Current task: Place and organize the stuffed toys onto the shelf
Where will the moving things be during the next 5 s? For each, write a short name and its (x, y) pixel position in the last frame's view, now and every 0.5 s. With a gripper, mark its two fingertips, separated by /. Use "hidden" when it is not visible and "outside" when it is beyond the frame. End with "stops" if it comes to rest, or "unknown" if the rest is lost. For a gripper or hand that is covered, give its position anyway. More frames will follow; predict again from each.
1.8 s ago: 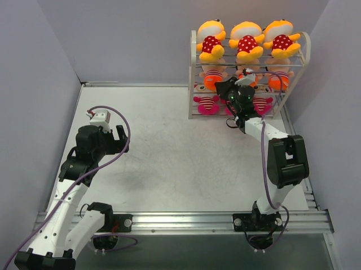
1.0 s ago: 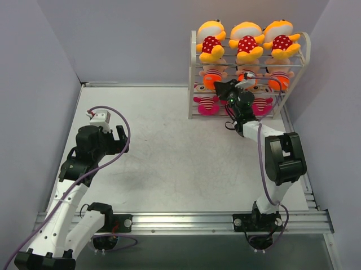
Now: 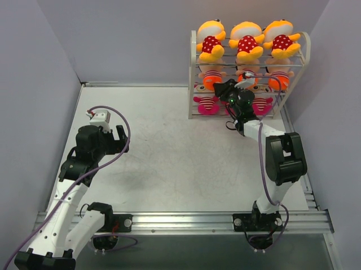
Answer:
robot's right gripper: (214, 84)/(217, 85) (217, 83)/(219, 84) (215, 84)/(217, 85) (213, 84)/(216, 86) (213, 81)/(222, 85) (234, 84)/(244, 89) (255, 83)/(265, 90) (251, 79)/(260, 86) (250, 80)/(257, 86) (254, 81)/(254, 81) (253, 82)/(253, 82)

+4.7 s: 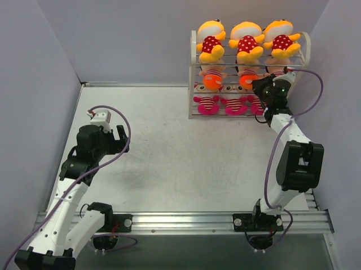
robot's right gripper: (254, 81)/(254, 81) (253, 81)/(253, 81) (253, 82)/(253, 83) (251, 84)/(251, 84) (249, 84)/(249, 84) (246, 83)/(250, 86) (246, 81)/(251, 84) (247, 78)/(252, 82) (252, 80)/(259, 85) (272, 80)/(279, 87) (277, 76)/(284, 84)

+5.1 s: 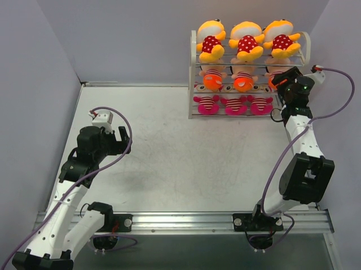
robot's right gripper: (277, 76)/(284, 84) (278, 76)/(284, 84) (278, 77)/(283, 86) (281, 82)/(281, 82) (279, 83)/(279, 83) (276, 83)/(276, 83) (279, 82)/(279, 82) (277, 86)/(277, 86) (275, 84)/(279, 89) (276, 81)/(283, 89) (282, 84)/(297, 97)

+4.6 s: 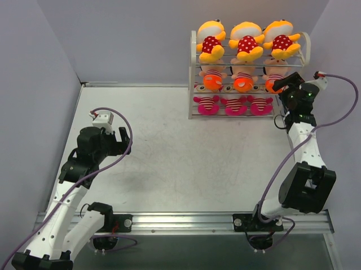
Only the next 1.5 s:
robot's left gripper: (111, 140)/(131, 141) (110, 140)/(130, 140) (92, 132)/(115, 130) (75, 146)/(99, 141)
robot's right gripper: (276, 81)/(285, 91) (286, 85)/(303, 99) (289, 96)/(314, 107) (291, 122)/(318, 132)

